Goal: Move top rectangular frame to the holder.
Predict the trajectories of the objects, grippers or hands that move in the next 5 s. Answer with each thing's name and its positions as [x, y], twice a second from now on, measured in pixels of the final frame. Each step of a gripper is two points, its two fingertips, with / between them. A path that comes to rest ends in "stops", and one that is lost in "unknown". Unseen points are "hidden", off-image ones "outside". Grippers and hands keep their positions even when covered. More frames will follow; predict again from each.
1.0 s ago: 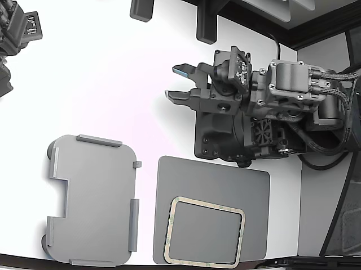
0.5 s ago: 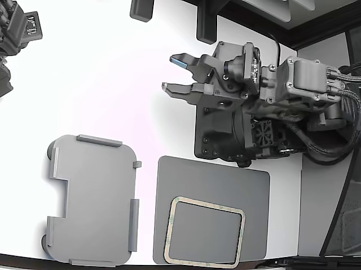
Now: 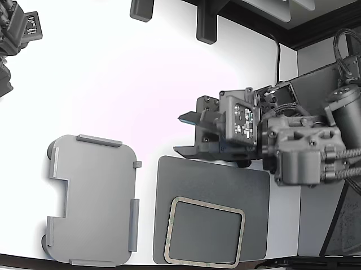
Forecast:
beige rectangular frame: [205, 233] [205, 233] [205, 233] [205, 233] [205, 233] [205, 234] [204, 235] [200, 244] [180, 258] [137, 227] [106, 212]
right gripper: [178, 118]/[173, 148] [194, 174]/[191, 202] [207, 190]/[204, 215] [208, 196]/[206, 218] [204, 195]/[202, 215] [201, 197]/[199, 212] [199, 201]/[198, 208] [198, 208]/[197, 211] [191, 215]/[189, 220] [158, 188]/[157, 192] [135, 182]/[134, 187]

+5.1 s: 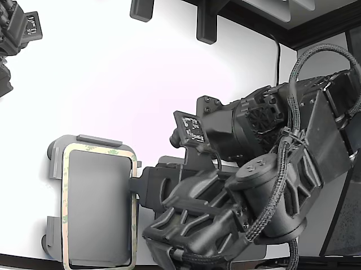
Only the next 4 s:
beige rectangular frame: [99, 209] [95, 201] stops
right gripper: [130, 181]/[130, 186] [127, 175]/[126, 180] [127, 176]/[126, 181] [126, 177]/[125, 182] [143, 132]/[138, 145] [160, 88]/[150, 107] [172, 63]/[162, 87] [174, 66]/[167, 92] [172, 68]/[165, 93]

